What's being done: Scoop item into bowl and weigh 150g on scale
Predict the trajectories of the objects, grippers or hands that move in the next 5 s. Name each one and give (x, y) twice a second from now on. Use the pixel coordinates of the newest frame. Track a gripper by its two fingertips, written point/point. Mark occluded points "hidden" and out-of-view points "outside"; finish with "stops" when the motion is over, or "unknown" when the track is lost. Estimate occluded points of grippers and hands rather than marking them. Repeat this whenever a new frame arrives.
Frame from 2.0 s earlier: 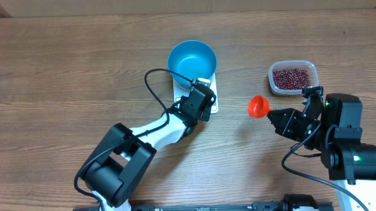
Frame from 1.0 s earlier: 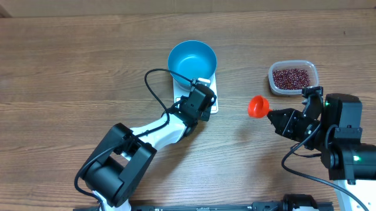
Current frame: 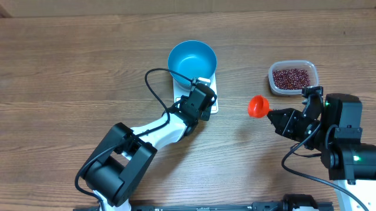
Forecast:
orange measuring scoop: (260, 107) (260, 107) (260, 107) (260, 107) (261, 105) (261, 104) (261, 103) (261, 104) (261, 104) (265, 102) (274, 95)
robot's left gripper: (200, 100)/(200, 100) (199, 101)/(200, 101) (200, 102)/(200, 102) (200, 102)/(200, 102) (197, 109)/(197, 109) (171, 111)/(199, 119) (161, 111)/(191, 123) (148, 103)/(180, 116) (152, 104)/(182, 118) (155, 105)/(184, 119) (155, 105)/(184, 119)

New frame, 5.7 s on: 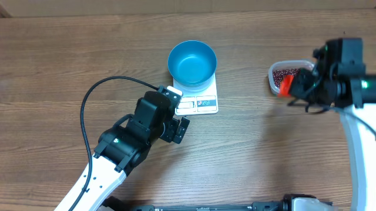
orange measuring scoop: (287, 86) hidden hidden hidden (303, 81) hidden (295, 80) (292, 80) stops
robot's right gripper: (295, 87)/(295, 87) (308, 69)/(308, 69) (304, 73)/(304, 73) (301, 79)/(301, 79) (301, 81)/(301, 81) (295, 82)/(295, 82) (295, 83)/(295, 83) (290, 85)/(290, 85) (291, 85)/(291, 85) (291, 85)/(291, 85) (289, 87)/(289, 87)

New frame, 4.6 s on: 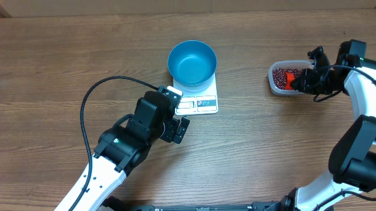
orange measuring scoop: (290, 81) (291, 81) (291, 80) (291, 79) (294, 78) (294, 77) (294, 76) (292, 76) (290, 74) (283, 70) (253, 67)
robot's right gripper: (291, 85)/(291, 85) (290, 87)/(290, 87) (297, 87)/(297, 87) (296, 87)/(296, 87) (304, 86)/(304, 86) (303, 85)/(303, 85) (304, 85)/(304, 85) (303, 85)/(303, 85) (302, 84)/(302, 84) (296, 80)/(296, 80) (267, 77)/(267, 77)

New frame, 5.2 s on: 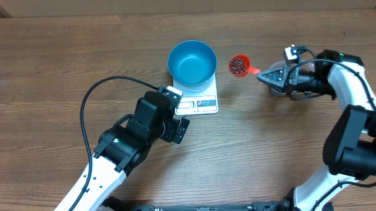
orange measuring scoop: (241, 66) (218, 57) (210, 53) (210, 52) (210, 51) (211, 51) (211, 51) (211, 51) (211, 53) (205, 56) (201, 56)
robot's right gripper: (256, 76)/(256, 76) (236, 67)/(236, 67) (226, 62)/(226, 62) (222, 60)/(222, 60) (223, 59)/(223, 59) (223, 59)/(223, 59) (224, 59)/(224, 59) (225, 59)/(225, 59) (225, 62)/(225, 62) (216, 65)/(216, 65) (218, 65)/(218, 65)

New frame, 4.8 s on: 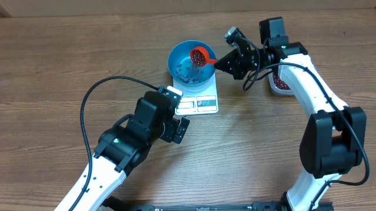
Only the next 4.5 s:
orange measuring scoop: (201, 57) (201, 54) (200, 51) (209, 45) (219, 39) (276, 47) (300, 54) hidden hidden hidden
robot's right gripper: (217, 65)/(217, 65) (218, 64)/(218, 64) (217, 58)/(217, 58) (218, 57)/(218, 57) (236, 52)/(236, 52) (285, 62)/(285, 62) (305, 74)/(305, 74) (296, 84)/(296, 84) (291, 89)/(291, 89) (283, 91)/(283, 91)

